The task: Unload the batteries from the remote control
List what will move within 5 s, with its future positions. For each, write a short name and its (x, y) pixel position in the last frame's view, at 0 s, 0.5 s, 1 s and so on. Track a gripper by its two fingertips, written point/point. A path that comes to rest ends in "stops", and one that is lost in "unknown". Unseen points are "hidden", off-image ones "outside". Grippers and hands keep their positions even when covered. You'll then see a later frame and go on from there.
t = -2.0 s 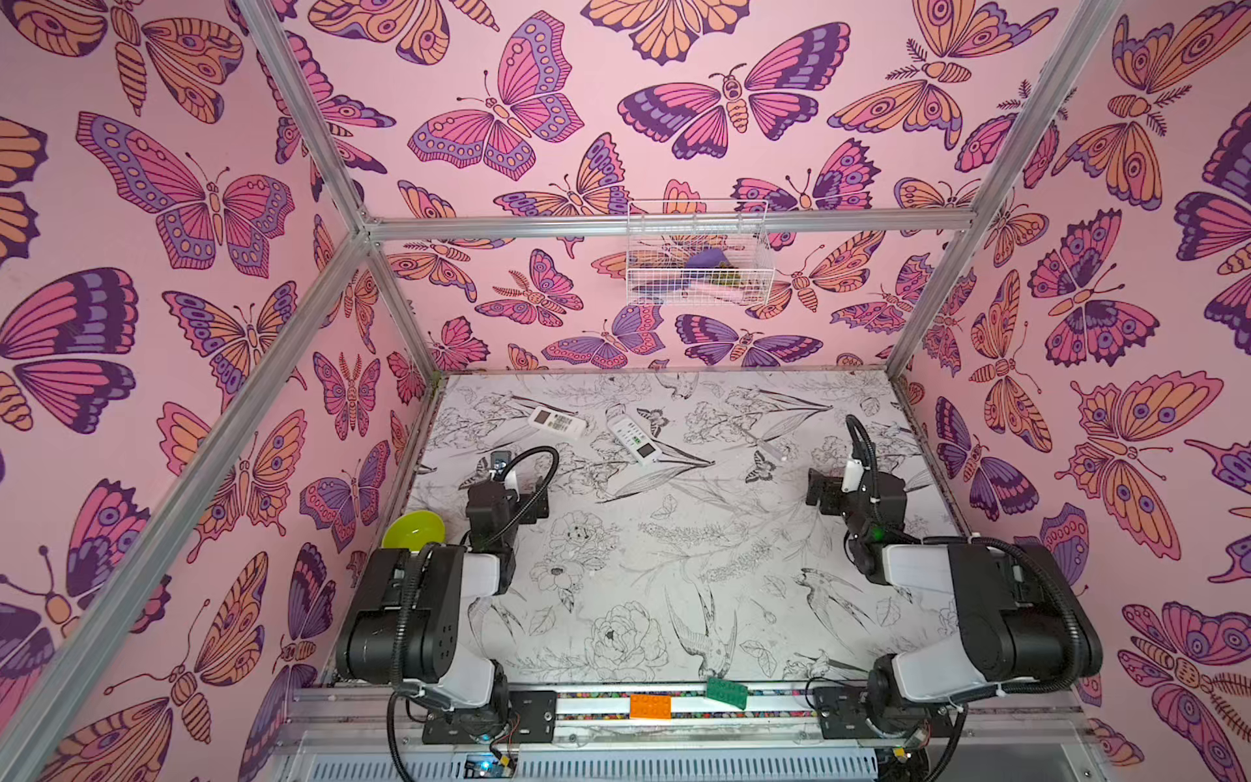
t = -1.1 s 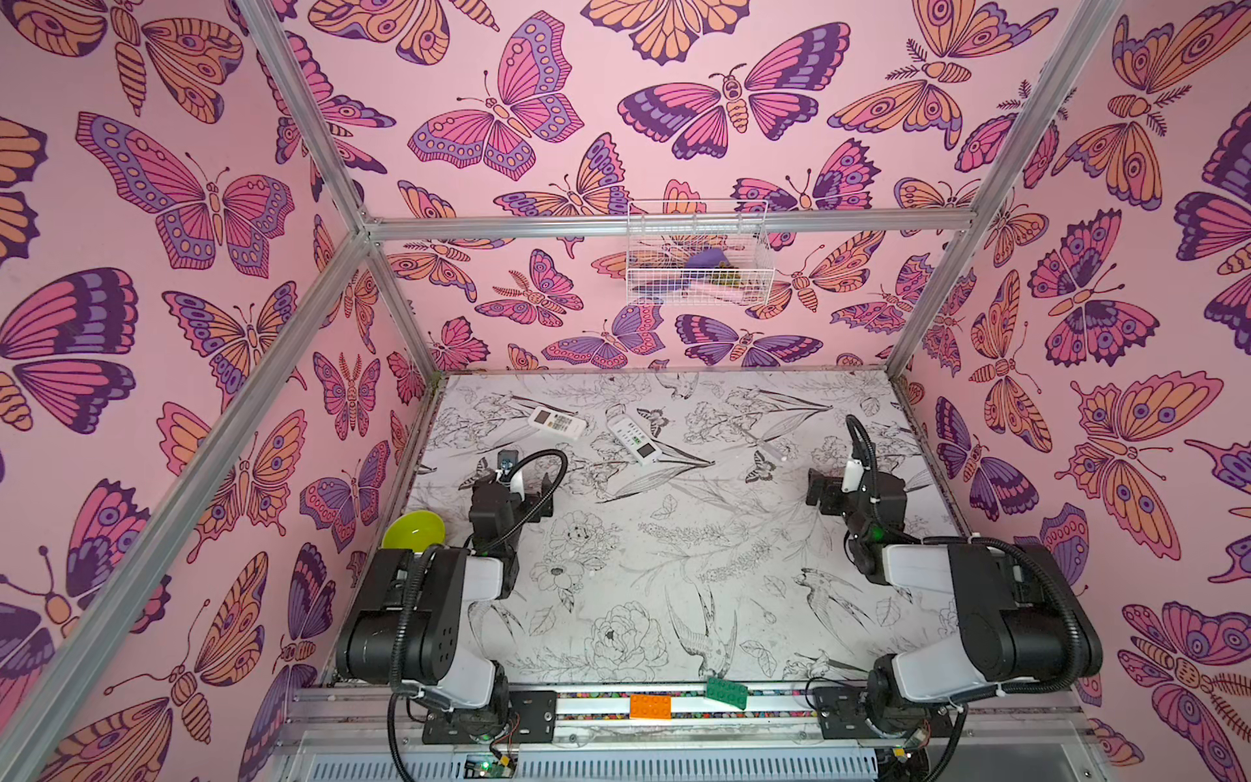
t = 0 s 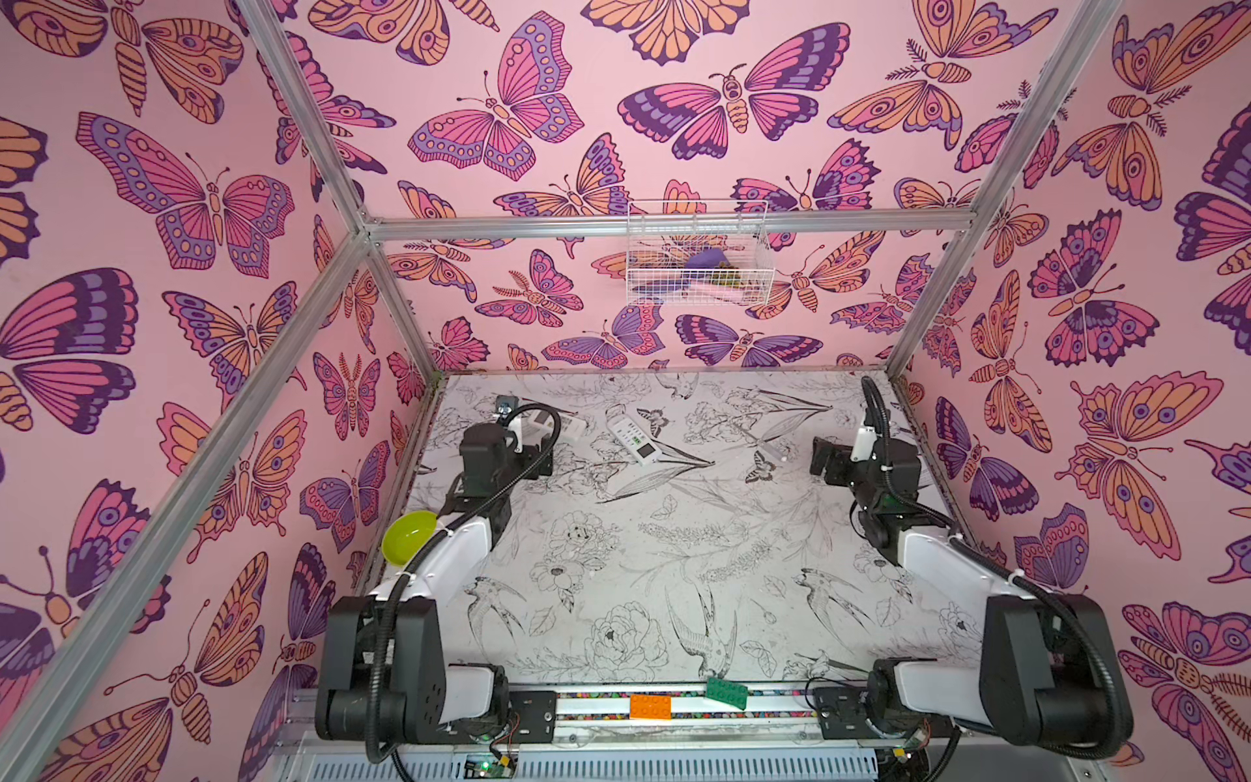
white remote control: (635, 440) (635, 440) (635, 440) (635, 440) (635, 440) (638, 444) (647, 451) (658, 443) (632, 454) (619, 455) (609, 454)
robot's left gripper: (497, 433)/(547, 437) (508, 467)/(557, 473) (516, 480)/(563, 486) (516, 479)/(564, 486) (516, 478)/(564, 485) (516, 478)/(564, 485) (518, 445)/(567, 449) (555, 447)/(590, 431) (583, 472)/(611, 452) (601, 480)/(624, 464) (612, 470)/(624, 463)
robot's right gripper: (815, 441)/(863, 446) (698, 448)/(741, 436) (651, 472)/(688, 455) (634, 465)/(670, 449) (634, 459)/(662, 447) (636, 460)/(657, 452) (647, 471)/(668, 467) (659, 463)/(679, 468) (626, 480)/(645, 485) (617, 483)/(637, 487) (606, 484)/(626, 487)

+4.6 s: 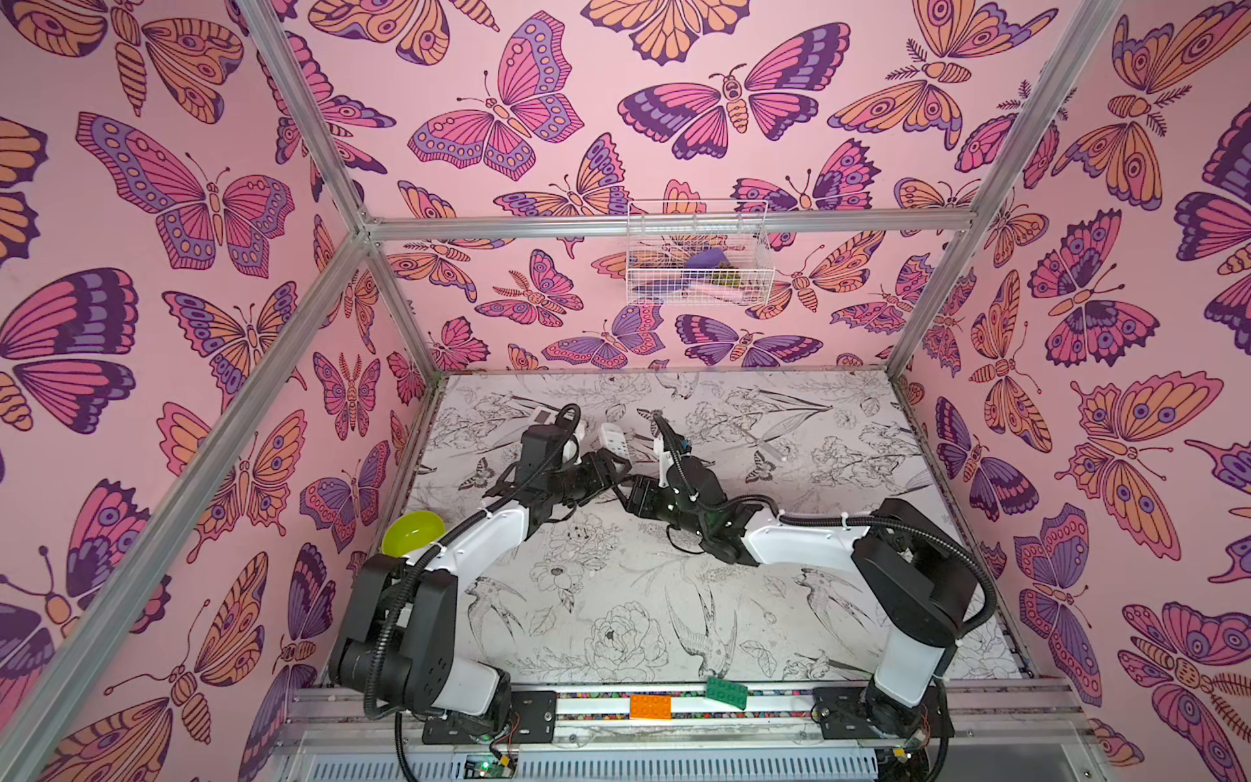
white remote control: (616, 456) (608, 454) (599, 452) (598, 443) (596, 434) (611, 435) (633, 436) (640, 437) (641, 438) (643, 444) (676, 440)
white battery cover: hidden hidden hidden hidden hidden hidden (661, 448) (667, 452) (669, 454) (669, 456) (704, 450)
robot's left gripper: (607, 479)/(629, 465) (610, 467)/(617, 463) (601, 465)/(606, 462) (593, 460)/(599, 460) (592, 440)/(598, 446) (606, 417)/(606, 425) (625, 428)/(622, 434) (634, 429)/(632, 434) (634, 431)/(632, 437) (641, 424)/(627, 453) (614, 424)/(608, 460)
robot's right gripper: (613, 483)/(633, 486) (606, 482)/(625, 486) (600, 486)/(624, 489) (628, 492)/(653, 497) (668, 465)/(687, 481) (663, 450)/(669, 476) (671, 432)/(673, 458) (660, 436)/(661, 452) (658, 436)/(658, 445) (657, 441)/(657, 447) (694, 434)/(694, 440)

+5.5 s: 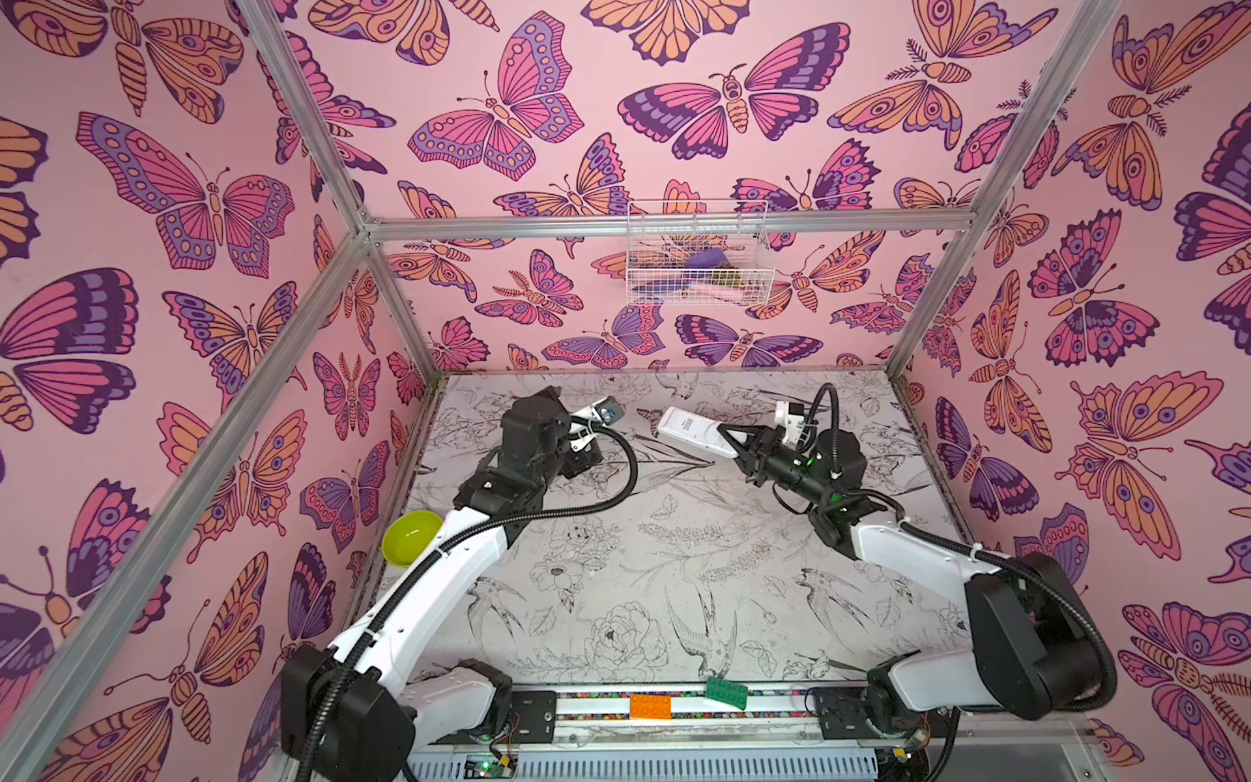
white remote control: (700, 436) (723, 456) (699, 464) (675, 472) (664, 473) (657, 473) (650, 473) (645, 475) (633, 471) stops
white battery cover: (729, 446) (753, 463) (729, 470) (706, 476) (696, 477) (688, 477) (681, 478) (674, 485) (663, 481) stops
robot's left gripper: (557, 389)/(590, 435) (555, 448)/(598, 456) (622, 481)/(647, 476) (630, 488)/(653, 482) (634, 482)/(650, 477) (630, 477)/(641, 471) (623, 473)/(629, 470) (620, 468)/(624, 466) (609, 465)/(613, 463) stops
robot's right gripper: (720, 427)/(719, 433) (740, 448)/(742, 454) (714, 488)/(717, 491) (693, 470)/(694, 472) (674, 469)/(676, 472) (670, 467)/(671, 470) (662, 471)/(664, 475) (658, 472)/(662, 481) (661, 476)/(668, 489) (649, 479)/(658, 489) (647, 480)/(654, 487)

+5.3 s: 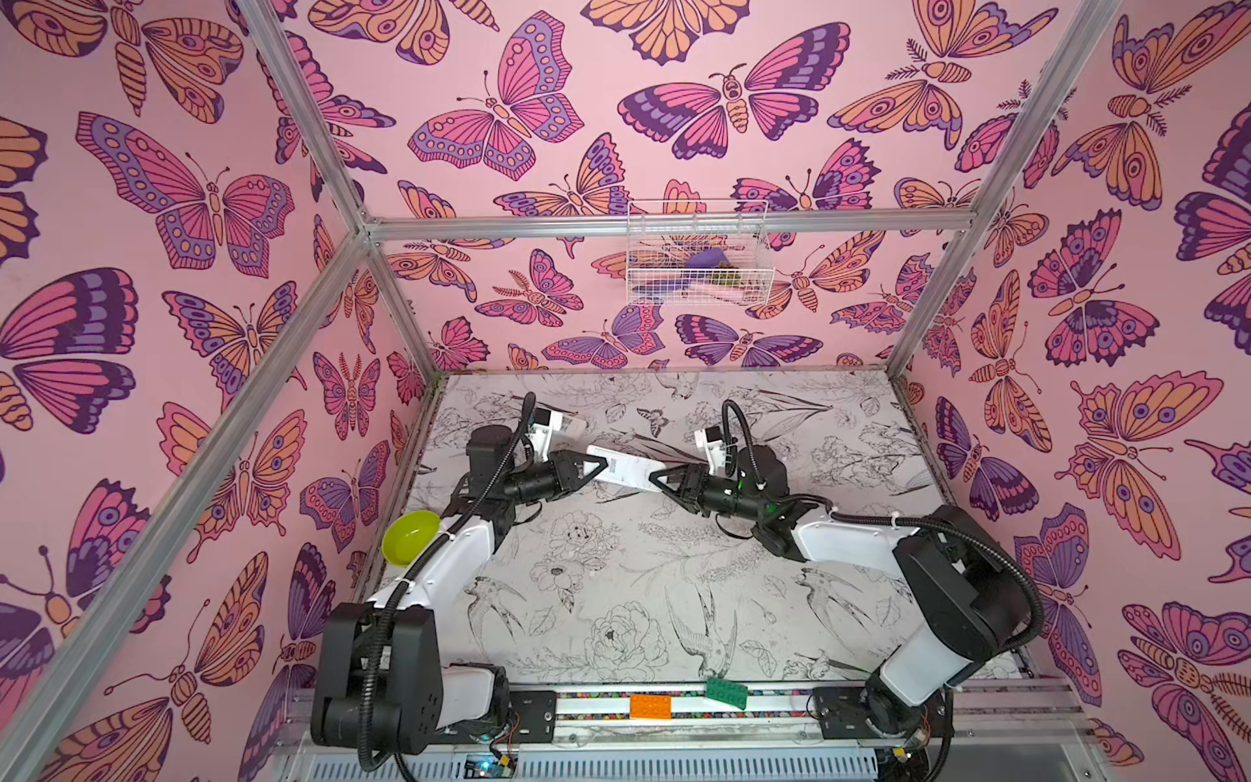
white remote control: (628, 469) (625, 469) (625, 469) (625, 469) (625, 469) (625, 469) (625, 469) (620, 473) (616, 492) (625, 513) (622, 517)
white battery cover: (657, 477) (659, 479) (657, 479) (657, 479) (657, 479) (657, 475) (659, 477) (687, 467) (748, 470) hidden hidden
robot's left gripper: (603, 465)/(607, 463) (603, 466)/(606, 463) (603, 465)/(606, 463) (603, 465)/(606, 463) (603, 465)/(606, 463) (603, 465)/(606, 463) (602, 465)/(606, 463) (599, 468)/(603, 466) (599, 488)/(603, 484) (607, 508)/(611, 503) (606, 513)/(611, 509)
robot's right gripper: (650, 478)/(655, 484) (655, 483)/(661, 488) (660, 485)/(666, 489) (660, 484)/(665, 488) (660, 485)/(665, 489) (660, 477)/(663, 480) (659, 477)/(660, 478) (684, 467)/(685, 469) (738, 468)/(742, 468) (809, 496)/(815, 497) (815, 519)/(822, 519)

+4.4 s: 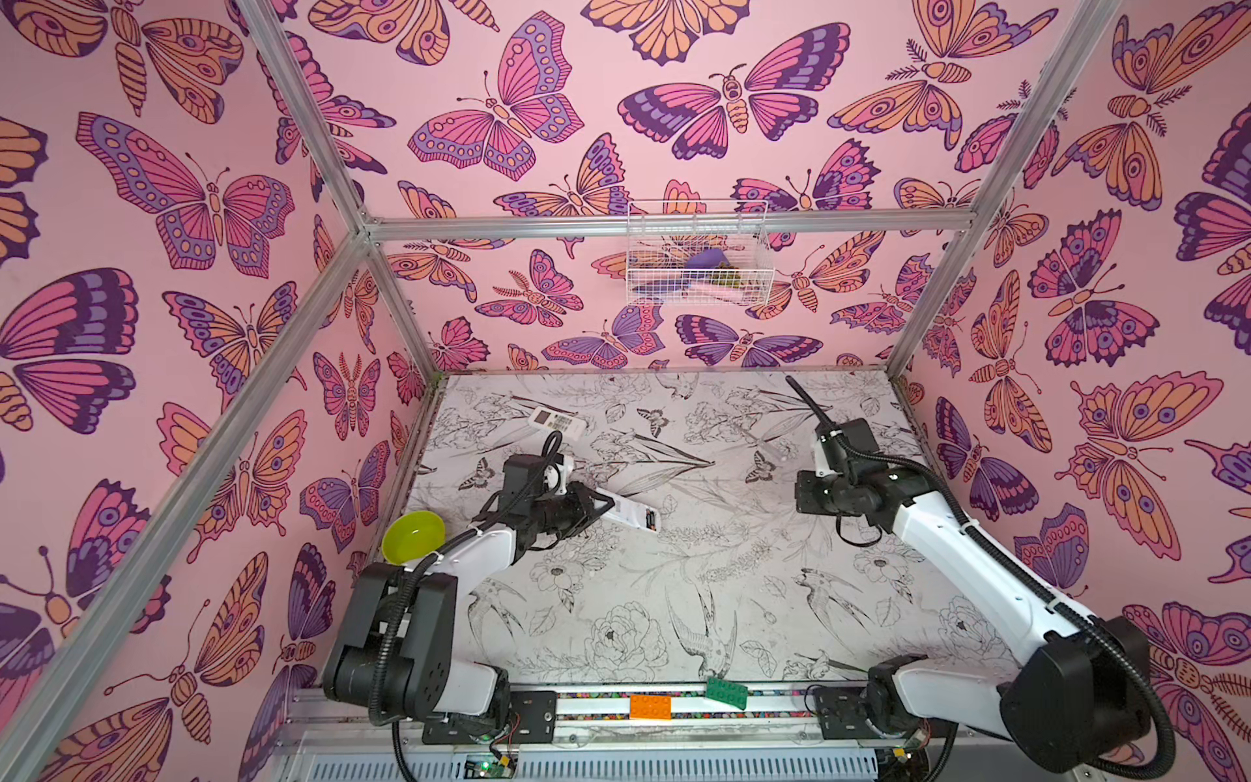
robot's left gripper: (607, 506)/(612, 502) (606, 513)/(611, 508) (599, 522)/(608, 516) (587, 535)/(604, 524) (572, 538)/(596, 522) (554, 522)/(586, 504) (531, 487)/(570, 473) (518, 471)/(561, 463) (514, 470)/(558, 464) stops
robot's right gripper: (800, 494)/(805, 495) (814, 515)/(821, 516) (818, 529)/(825, 529) (815, 530)/(824, 531) (799, 515)/(822, 516) (789, 490)/(819, 490) (778, 466)/(808, 462) (763, 451)/(788, 444) (754, 448)/(777, 440) (763, 449)/(782, 443) (766, 448)/(772, 446)

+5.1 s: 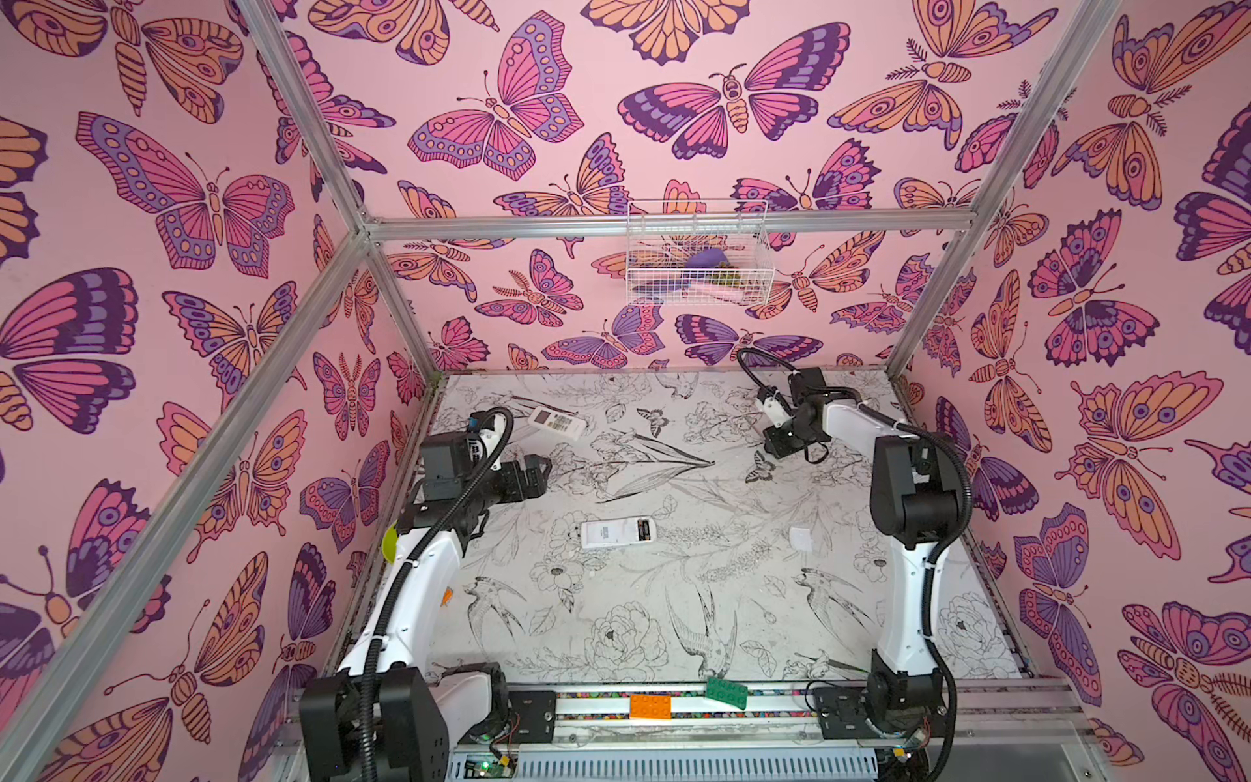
clear-handled screwdriver: (776, 459) (751, 463) (715, 496) (680, 528) (652, 545) (635, 546) (627, 547) (625, 545) (625, 532) (624, 507) (625, 493)
robot's left gripper: (505, 469)/(549, 463) (513, 466)/(555, 464) (545, 458)/(576, 470) (565, 462)/(585, 488) (587, 490)/(595, 517) (606, 519)/(608, 547) (611, 532)/(611, 546) (611, 540)/(611, 543) (599, 525)/(600, 528) (594, 502)/(594, 504) (594, 488)/(594, 490)
robot's right gripper: (765, 448)/(771, 446) (743, 458)/(748, 455) (703, 487)/(706, 483) (683, 535)/(682, 530) (668, 558)/(665, 553) (659, 561)/(656, 555) (654, 563)/(651, 558) (651, 558)/(648, 553) (662, 554)/(656, 535) (664, 511)/(670, 485) (653, 476)/(660, 451)

